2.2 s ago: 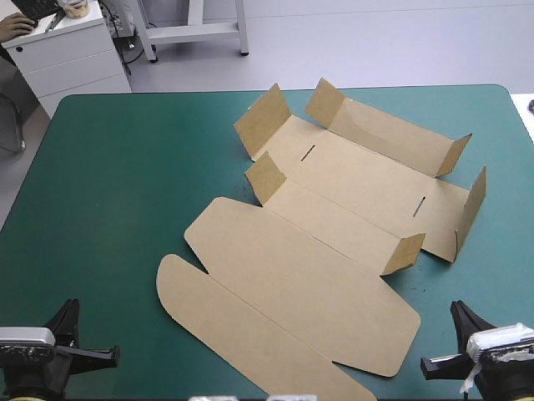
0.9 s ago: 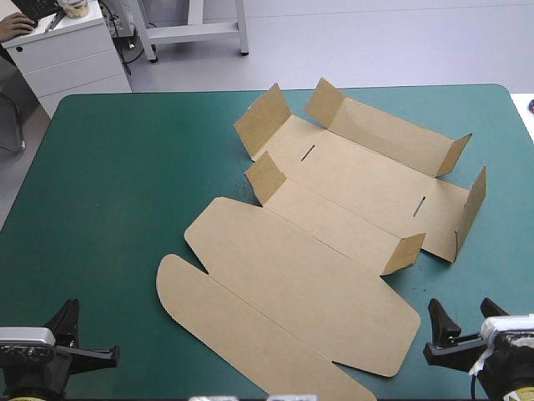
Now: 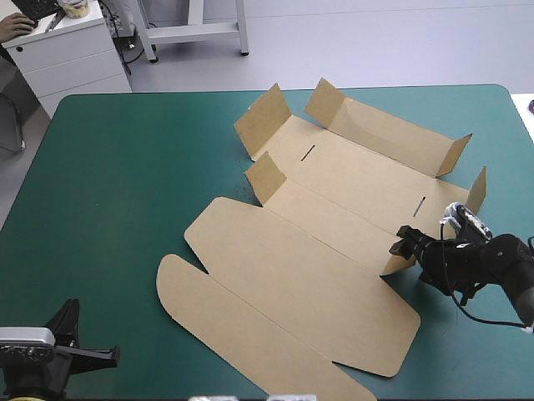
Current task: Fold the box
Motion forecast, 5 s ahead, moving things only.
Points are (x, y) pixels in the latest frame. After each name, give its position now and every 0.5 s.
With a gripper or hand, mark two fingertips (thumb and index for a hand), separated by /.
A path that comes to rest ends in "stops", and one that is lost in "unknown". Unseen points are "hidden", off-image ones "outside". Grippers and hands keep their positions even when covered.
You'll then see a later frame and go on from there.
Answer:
brown cardboard box: (321, 239) (321, 239) (325, 237) (313, 245) (292, 264) (281, 275) stops
left gripper: (70, 300)/(77, 300) (70, 300)/(77, 300) (70, 300)/(77, 300) (70, 300)/(77, 300) (70, 300)/(77, 300) (70, 300)/(77, 300) (70, 300)/(77, 300) (70, 300)/(77, 300) (63, 300)/(84, 300) (57, 299)/(90, 299) (55, 299)/(93, 299)
right gripper: (391, 251)/(415, 236) (395, 262)/(408, 250) (398, 232)/(404, 229) (376, 208)/(380, 205) (331, 201)/(334, 197) (301, 199)/(302, 192) (290, 198)/(291, 188) (282, 198)/(285, 185) (318, 214)/(330, 202) (354, 229)/(375, 218) (393, 259)/(409, 250)

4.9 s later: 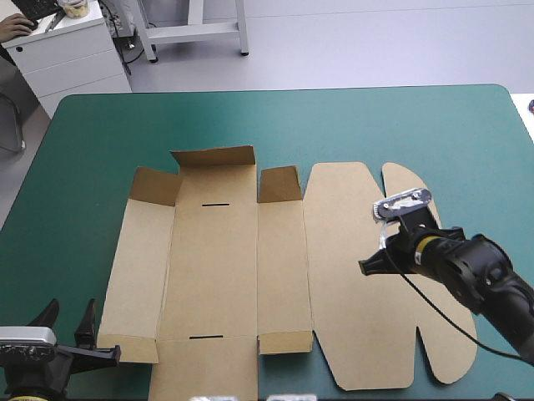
brown cardboard box: (282, 275) (282, 275) (282, 275) (282, 275) (282, 275) (284, 275) (286, 274) (288, 274) (294, 273) (296, 272) (278, 268)
left gripper: (55, 299)/(93, 299) (55, 299)/(93, 299) (53, 290)/(91, 293) (84, 280)/(100, 291) (110, 282)/(112, 297) (121, 289)/(125, 298) (130, 291)/(137, 294) (139, 293)/(147, 290) (148, 296)/(155, 294) (153, 298)/(158, 296) (142, 247)/(147, 247)
right gripper: (384, 252)/(401, 242) (420, 280)/(430, 276) (420, 305)/(427, 302) (411, 314)/(416, 310) (405, 320)/(409, 316) stops

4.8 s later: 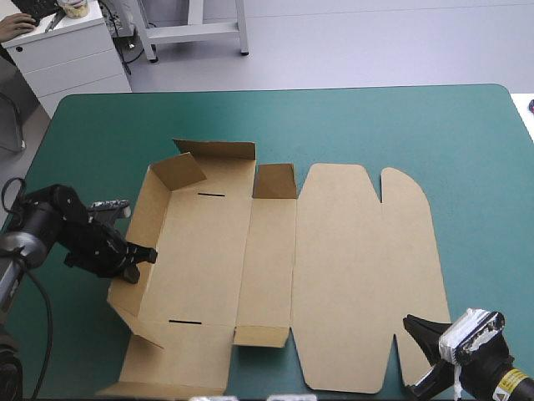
brown cardboard box: (282, 273) (270, 256) (284, 268) (306, 271) (312, 279) stops
left gripper: (133, 277)/(138, 277) (162, 179)/(166, 181) (236, 156)/(238, 160) (262, 155)/(263, 159) (265, 176)/(265, 180) (264, 178)/(264, 183) stops
right gripper: (405, 320)/(409, 316) (405, 320)/(409, 316) (405, 320)/(409, 316) (405, 320)/(409, 316) (405, 320)/(409, 316) (405, 313)/(430, 302) (428, 270)/(474, 264) (446, 194)/(493, 195) (425, 171)/(468, 171) (429, 161)/(473, 163) (433, 170)/(475, 176)
human hand: (21, 16)/(32, 16) (23, 17)/(33, 18) (14, 18)/(25, 10) (18, 14)/(31, 3) (17, 12)/(30, 2) (17, 14)/(30, 3) (20, 15)/(33, 11) (24, 17)/(36, 20) (24, 18)/(37, 22) (18, 13)/(30, 8) (16, 11)/(28, 2)

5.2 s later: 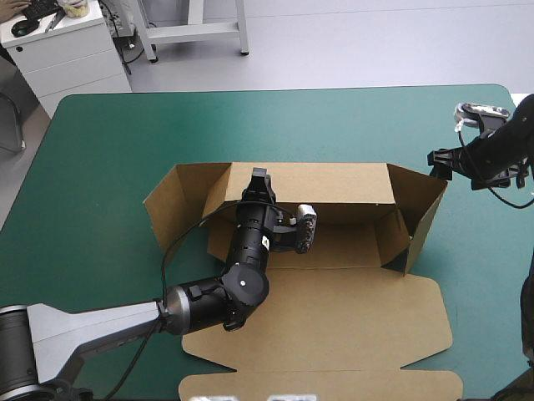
brown cardboard box: (309, 280) (308, 281) (307, 281) (306, 281) (305, 282) (304, 282) (300, 281) (298, 281) (302, 279) (310, 270) (310, 269)
left gripper: (262, 180)/(262, 184) (261, 180)/(261, 184) (260, 180)/(260, 184) (260, 180)/(260, 184) (260, 180)/(260, 184) (260, 180)/(260, 184) (258, 179)/(258, 183) (257, 176)/(258, 185) (265, 171)/(265, 195) (294, 193)/(289, 216) (252, 188)/(264, 221)
right gripper: (431, 178)/(473, 188) (434, 206)/(460, 216) (426, 216)/(435, 217) (400, 233)/(405, 231) (374, 248)/(376, 244) (370, 238)/(377, 230) (371, 228)/(387, 218) (376, 219)/(387, 214) (376, 210)/(384, 207) (383, 186)/(389, 184) (382, 185)/(389, 182)
human hand: (17, 12)/(30, 2) (17, 12)/(30, 3) (23, 19)/(34, 21) stops

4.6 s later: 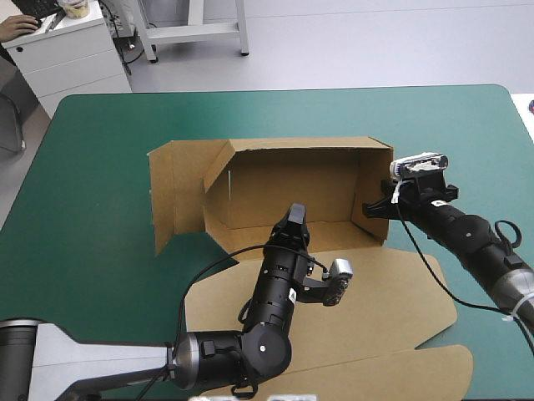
brown cardboard box: (310, 269) (310, 269) (309, 269) (308, 269) (306, 265) (296, 248) (293, 246) stops
left gripper: (297, 205)/(291, 226) (236, 182)/(255, 219) (169, 186)/(182, 213) (101, 191)/(108, 208) (87, 192)/(93, 206) (87, 191)/(93, 206) (86, 190)/(92, 205) (85, 189)/(90, 204) (83, 187)/(89, 203) (82, 185)/(89, 202) (81, 183)/(89, 201)
right gripper: (382, 185)/(389, 182) (382, 185)/(389, 182) (381, 184)/(388, 182) (381, 184)/(387, 181) (380, 185)/(386, 184) (373, 167)/(379, 167) (367, 158)/(386, 160) (361, 152)/(396, 155) (356, 147)/(405, 152) (357, 166)/(397, 172) (359, 185)/(388, 192)

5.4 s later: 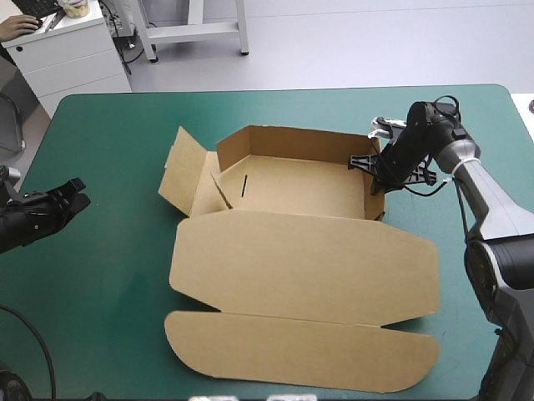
brown cardboard box: (298, 253) (307, 227) (313, 217) (307, 219) (301, 220) (303, 220) (323, 220) (327, 220) (321, 222) (300, 221) (281, 216)
left gripper: (81, 183)/(89, 200) (83, 186)/(88, 200) (88, 191)/(89, 199) (113, 186)/(114, 193) (139, 180)/(140, 186) (167, 170)/(168, 175) (205, 158)/(205, 166) (226, 162)/(227, 170) (235, 173)/(234, 181) (233, 171)/(227, 175) (223, 158)/(216, 164)
right gripper: (372, 194)/(378, 193) (380, 155)/(385, 154) (392, 127)/(398, 125) (385, 131)/(390, 129) (377, 134)/(383, 132) (375, 136)/(381, 134) (383, 135)/(389, 134) (384, 136)/(390, 135) (375, 140)/(381, 138) (351, 139)/(357, 138) (343, 138)/(349, 137)

